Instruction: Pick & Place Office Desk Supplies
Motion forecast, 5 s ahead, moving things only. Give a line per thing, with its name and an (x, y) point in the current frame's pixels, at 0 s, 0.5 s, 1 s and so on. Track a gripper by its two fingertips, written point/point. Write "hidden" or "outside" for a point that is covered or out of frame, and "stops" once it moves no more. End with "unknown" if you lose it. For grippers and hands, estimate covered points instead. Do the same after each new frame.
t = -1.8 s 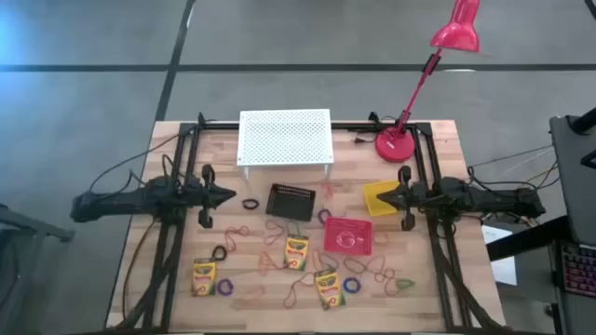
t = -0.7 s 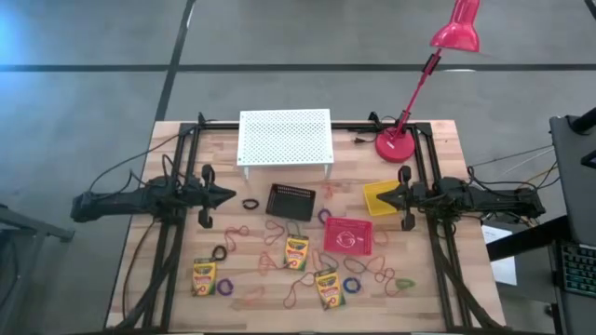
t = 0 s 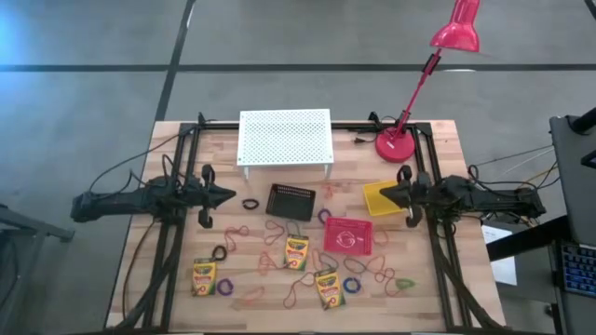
pink plastic basket: (348, 235) (348, 235) (348, 235) (348, 235) (346, 233) (319, 195) (309, 146) (312, 126) stops
robot's left gripper: (236, 194)/(236, 196) (236, 194)/(236, 196) (236, 194)/(236, 196) (236, 194)/(236, 196) (236, 194)/(236, 195) (236, 191)/(236, 192) (236, 190)/(236, 191) (237, 195)/(236, 195) (236, 195)/(236, 196) (236, 192)/(236, 193) (246, 205)/(246, 206)
robot's right gripper: (378, 190)/(378, 190) (373, 185)/(373, 185) (357, 215)/(358, 213) (344, 224)/(345, 215) (342, 219)/(342, 218) (329, 198)/(329, 198) (322, 124)/(322, 124) (325, 125)/(325, 125) (325, 122)/(331, 123) (327, 114)/(334, 112) (337, 149)/(342, 142)

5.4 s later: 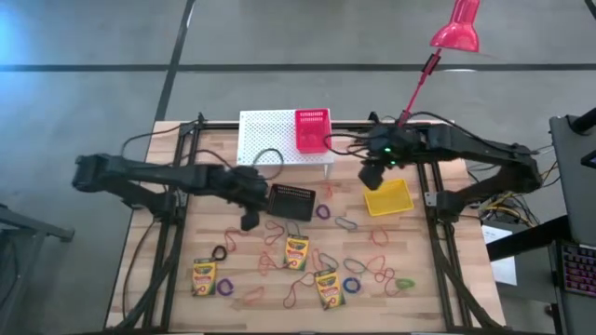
black plastic basket: (291, 202) (291, 202) (291, 204) (292, 209) (273, 154) (265, 118) stops
robot's left gripper: (273, 205)/(273, 211) (281, 211)/(280, 220) (280, 214)/(280, 215) (279, 219)/(279, 219) (259, 160)/(260, 160) (256, 130)/(256, 131) (260, 126)/(260, 128) (261, 132)/(261, 133) (261, 132)/(261, 134) (258, 125)/(259, 135) (248, 128)/(251, 140)
robot's right gripper: (363, 162)/(368, 156) (383, 161)/(387, 155) (383, 162)/(387, 157) (381, 157)/(384, 152) (374, 151)/(378, 147) (368, 147)/(372, 144) (367, 144)/(370, 141) (365, 145)/(368, 142) (364, 145)/(367, 142) (363, 157)/(368, 151) (382, 206)/(385, 196)

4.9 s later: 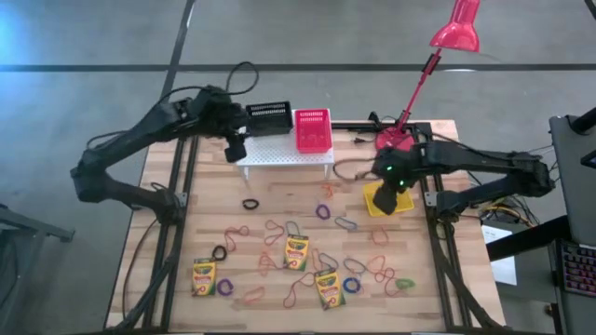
yellow plastic basket: (387, 197) (387, 197) (366, 198) (344, 199) (322, 199) (297, 195) (295, 193) (275, 175) (270, 150) stops
robot's left gripper: (248, 124)/(251, 136) (252, 146)/(255, 156) (255, 149)/(257, 159) (270, 163)/(269, 173) (297, 180)/(291, 193) (291, 185)/(287, 197) (286, 197)/(286, 198) (261, 184)/(260, 185) (261, 165)/(261, 166) (259, 163)/(259, 166) (258, 154)/(260, 162)
robot's right gripper: (377, 202)/(381, 193) (394, 214)/(393, 205) (391, 213)/(391, 211) (359, 210)/(359, 210) (317, 204)/(317, 203) (297, 197)/(297, 196) (293, 196)/(293, 194) (302, 167)/(302, 157) (316, 155)/(316, 147) (313, 158)/(314, 152) (312, 161)/(312, 154)

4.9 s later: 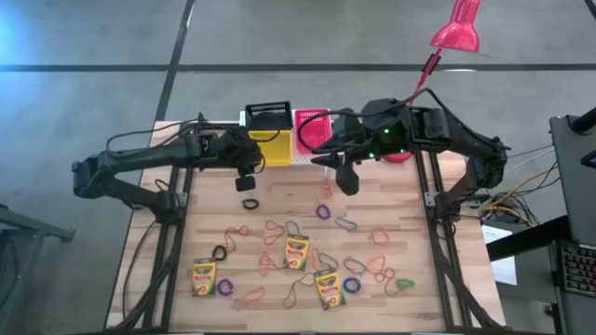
grey rubber band: (346, 223) (346, 223) (346, 223) (346, 223) (346, 223) (346, 223) (346, 223) (344, 219) (331, 195) (307, 165) hidden
robot's left gripper: (259, 155)/(260, 163) (258, 153)/(261, 160) (258, 148)/(261, 156) (256, 134)/(260, 142) (231, 145)/(236, 151) (230, 146)/(234, 152) (230, 146)/(234, 152) (229, 147)/(234, 152) (235, 141)/(240, 147) (238, 137)/(242, 143) (239, 137)/(243, 144)
robot's right gripper: (312, 160)/(313, 153) (311, 160)/(311, 154) (310, 160)/(311, 154) (313, 160)/(314, 156) (349, 196)/(351, 190) (353, 226)/(354, 215) (354, 229)/(354, 222) (350, 225)/(350, 225) (330, 207)/(330, 207) (299, 148)/(299, 148) (307, 131)/(307, 131)

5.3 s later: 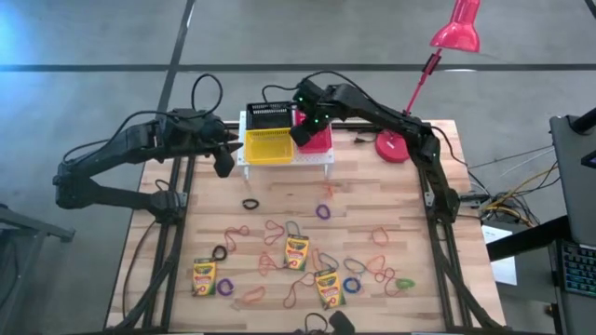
grey rubber band: (292, 230) (292, 230) (292, 230) (292, 230) (292, 230) (292, 230) (294, 230) (290, 211) (278, 207) stops
yellow crayon box: (296, 252) (296, 252) (296, 252) (296, 252) (296, 252) (296, 252) (297, 243) (287, 224) (274, 221) (275, 215) (277, 209)
robot's left gripper: (239, 137)/(242, 144) (236, 142)/(240, 149) (236, 142)/(239, 149) (238, 154)/(240, 161) (230, 169)/(231, 176) (228, 169)/(230, 177) (229, 174)/(230, 181) (257, 196)/(255, 203) (268, 203)/(264, 210) (273, 201)/(267, 214) (274, 213)/(272, 216)
robot's right gripper: (307, 131)/(307, 130) (305, 128)/(313, 122) (333, 187)/(340, 180) (324, 244)/(330, 238) (297, 237)/(300, 233) (300, 241)/(300, 241) (302, 235)/(302, 235) (293, 216)/(293, 216) (282, 210)/(282, 210) stops

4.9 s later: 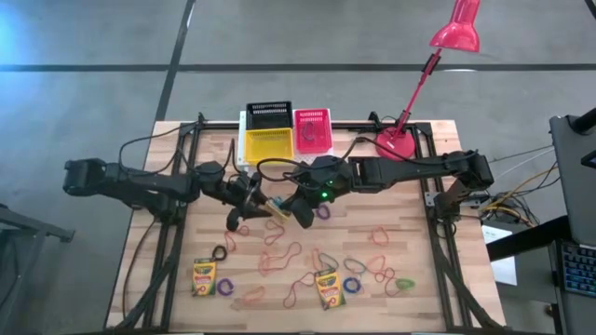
grey rubber band: (278, 203) hidden hidden (294, 226) stops
yellow crayon box: (276, 210) (269, 216) (260, 224) (261, 221) (262, 219) (267, 175) (269, 153) stops
robot's left gripper: (276, 209)/(272, 217) (259, 225)/(258, 227) (252, 224)/(251, 226) (253, 223)/(252, 224) (257, 219)/(256, 221) (249, 188)/(246, 200) (231, 155)/(234, 163) (243, 158)/(246, 165) (244, 157)/(247, 164) (239, 152)/(242, 160) (214, 209)/(215, 216)
robot's right gripper: (281, 207)/(281, 207) (297, 221)/(300, 216) (268, 224)/(273, 213) (263, 224)/(266, 215) (266, 218)/(266, 216) (281, 181)/(282, 180) (273, 138)/(274, 138) (265, 145)/(266, 145) (264, 145)/(272, 145) (277, 131)/(285, 129) (319, 168)/(324, 159)

